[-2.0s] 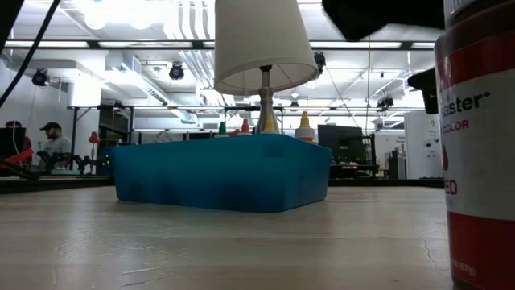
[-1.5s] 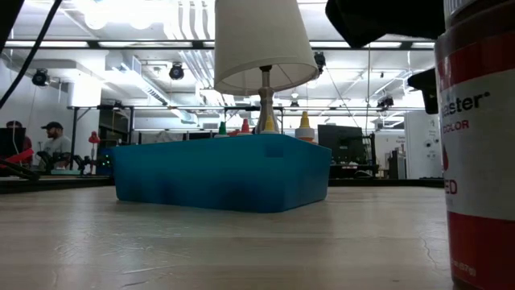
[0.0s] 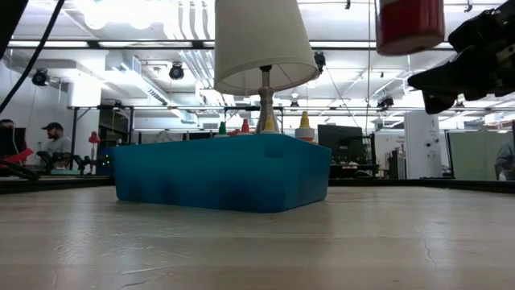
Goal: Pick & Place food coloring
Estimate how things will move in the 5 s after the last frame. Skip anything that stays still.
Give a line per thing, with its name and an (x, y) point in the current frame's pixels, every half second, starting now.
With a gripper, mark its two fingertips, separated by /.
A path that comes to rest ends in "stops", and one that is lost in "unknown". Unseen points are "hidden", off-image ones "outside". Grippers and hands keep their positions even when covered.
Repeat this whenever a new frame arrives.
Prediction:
red food coloring bottle: (410, 10) (371, 8) (286, 24) (231, 60) (188, 94) (194, 118) (200, 143) (204, 152) (208, 160) (211, 164) (211, 164)
robot's left gripper: outside outside outside (226, 41)/(224, 36) (195, 71)/(194, 68) (209, 96)/(210, 95) (206, 111)/(208, 110) (210, 124)/(212, 123) (209, 132)/(211, 132) (214, 139)/(217, 139) (212, 140)/(215, 140)

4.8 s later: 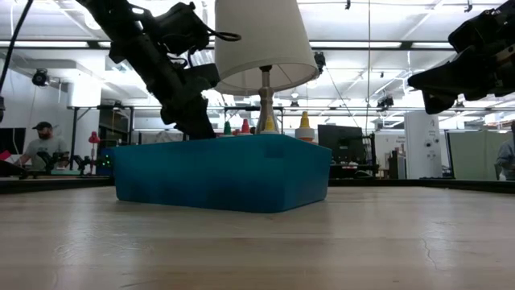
robot's left gripper: (214, 140)/(216, 139) (214, 134)/(219, 133) (204, 119)/(208, 116) (202, 80)/(205, 71) (182, 60)/(181, 58) (163, 40)/(163, 40) (144, 44)/(144, 44) (139, 61)/(139, 61) (136, 89)/(136, 89) (127, 104)/(127, 104) (120, 92)/(120, 92)

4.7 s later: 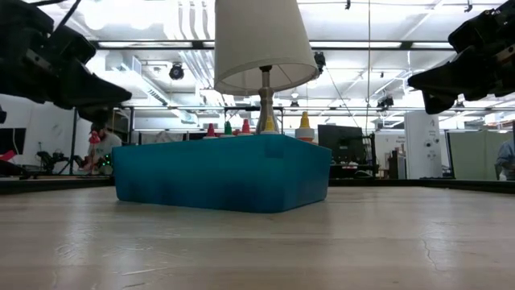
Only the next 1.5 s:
robot's left gripper: (125, 100)/(125, 100) (119, 87)/(119, 87) (118, 76)/(118, 76) (117, 71)/(117, 71)

